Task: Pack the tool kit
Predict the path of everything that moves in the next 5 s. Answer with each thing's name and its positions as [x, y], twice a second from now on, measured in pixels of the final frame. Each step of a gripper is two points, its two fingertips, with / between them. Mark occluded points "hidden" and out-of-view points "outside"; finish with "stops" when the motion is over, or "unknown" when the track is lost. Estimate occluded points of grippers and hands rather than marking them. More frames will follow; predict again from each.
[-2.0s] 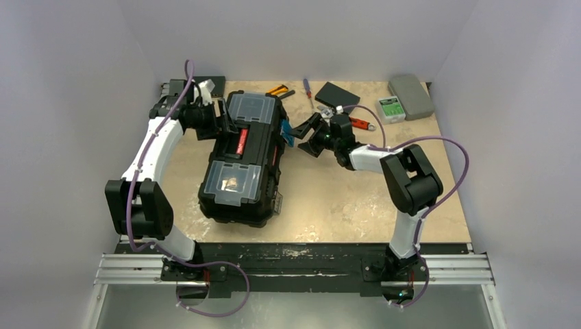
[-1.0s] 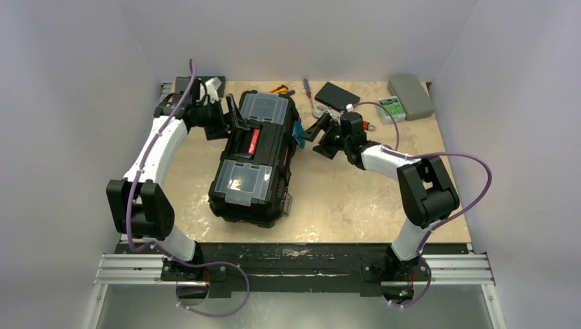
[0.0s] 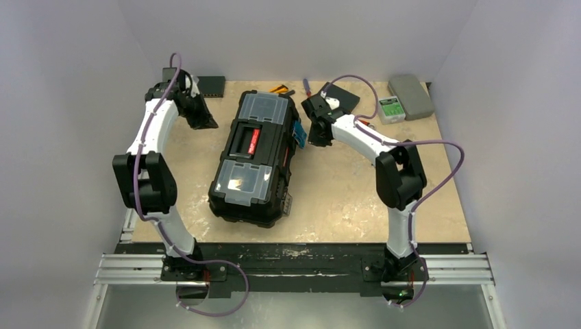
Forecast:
robot's left gripper: [217, 126]/[217, 126] [233, 143]/[234, 143] [234, 144]/[235, 143] [235, 144]/[236, 143] [233, 144]/[234, 144] [234, 145]/[234, 145] [220, 125]/[231, 118] [217, 153]/[241, 153] [211, 202]/[232, 200] [227, 223]/[242, 220] [234, 218]/[248, 215]
robot's right gripper: [318, 143]/[320, 143] [308, 144]/[309, 144] [306, 145]/[307, 145] [304, 147]/[305, 147] [300, 143]/[301, 144] [298, 139]/[299, 139] [302, 137]/[304, 138] [306, 166]/[315, 167] [298, 198]/[310, 194] [310, 188]/[311, 188] [298, 188]/[299, 188]

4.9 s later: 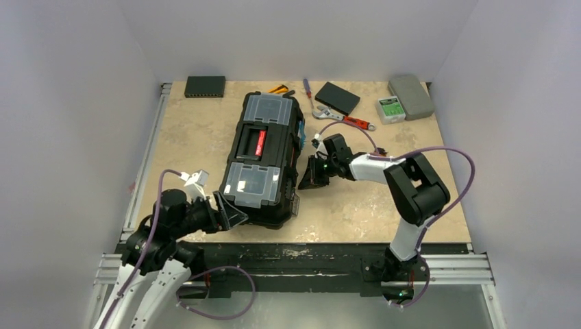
black toolbox with blue latches: [261, 160] [268, 156] [273, 157] [277, 158] [281, 159] [281, 159] [281, 159] [281, 159] [279, 156] [275, 149] [273, 145]
robot's left gripper: [232, 217]/[247, 215] [247, 216]/[262, 214] [249, 208]/[267, 207] [258, 196]/[277, 206] [296, 198]/[314, 214] [306, 205]/[320, 217] [308, 212]/[312, 216] [306, 210]/[308, 211] [306, 206]/[307, 207] [307, 190]/[308, 190] [306, 182]/[308, 182]
robot's right gripper: [299, 187]/[300, 187] [294, 191]/[295, 191] [307, 195]/[307, 195] [310, 196]/[311, 196] [309, 205]/[309, 206] [309, 206]/[310, 206] [310, 206]/[310, 206] [312, 200]/[313, 201] [319, 191]/[320, 191] [311, 157]/[312, 158] [312, 155]/[323, 159]

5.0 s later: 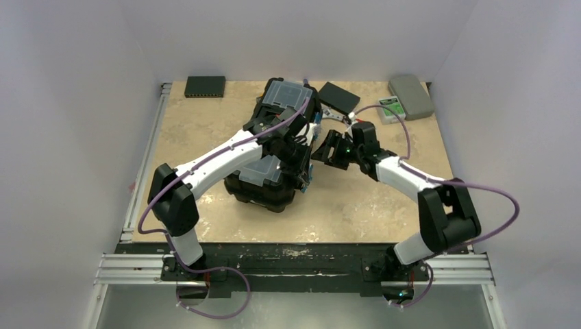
robot's left gripper: [306, 182]/[308, 182] [306, 181]/[307, 182] [298, 173]/[309, 176] [274, 154]/[294, 161] [231, 150]/[253, 152] [211, 159]/[230, 153] [204, 152]/[213, 145] [212, 162]/[212, 162] [227, 161]/[228, 160] [232, 155]/[233, 155] [233, 155]/[234, 155]
robot's right gripper: [312, 156]/[325, 161] [315, 176]/[326, 182] [302, 177]/[310, 182] [295, 175]/[304, 179] [302, 181]/[306, 183] [305, 186]/[308, 188] [311, 188]/[312, 188] [309, 188]/[311, 189] [303, 191]/[304, 192] [303, 195]/[304, 195] [301, 197]/[302, 197]

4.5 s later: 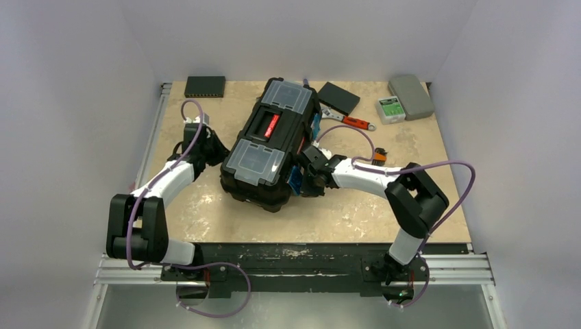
black toolbox with blue latches: [271, 144] [270, 144] [269, 144] [269, 144] [269, 142] [270, 137] [278, 136] [286, 137] stops
robot's left gripper: [232, 155]/[233, 155] [233, 155]/[234, 154] [233, 153]/[234, 153] [233, 152]/[233, 152] [233, 152]/[233, 151] [234, 150]/[234, 150] [246, 155]/[246, 155] [225, 167]/[233, 164] [194, 180]/[221, 173] [194, 163]/[222, 162] [190, 155]/[216, 155]
robot's right gripper: [302, 195]/[303, 195] [301, 197]/[302, 197] [299, 196]/[301, 197] [298, 196]/[300, 196] [297, 194]/[298, 194] [295, 186]/[296, 187] [311, 169]/[312, 170] [340, 126]/[342, 127] [359, 160]/[385, 159] [374, 161]/[398, 163] [371, 150]/[395, 152]

